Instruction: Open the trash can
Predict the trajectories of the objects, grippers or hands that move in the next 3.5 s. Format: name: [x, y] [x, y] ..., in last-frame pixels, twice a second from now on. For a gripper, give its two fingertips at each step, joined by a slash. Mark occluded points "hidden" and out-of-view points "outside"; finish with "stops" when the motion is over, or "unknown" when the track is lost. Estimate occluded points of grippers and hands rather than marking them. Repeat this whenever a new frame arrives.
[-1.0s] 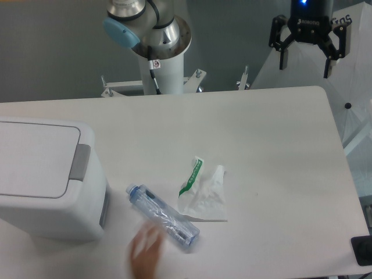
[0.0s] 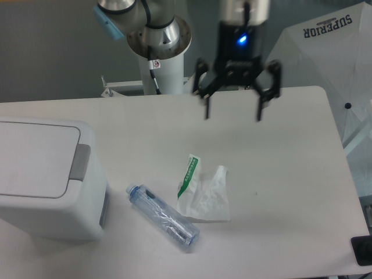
gripper: [260, 116]/[212, 114] [199, 155]/[153, 155] [153, 174]/[106, 171] [133, 174]/[87, 170] [128, 173]/[83, 168] [128, 172]/[83, 167] [128, 172]/[84, 168] [153, 166]/[105, 163]

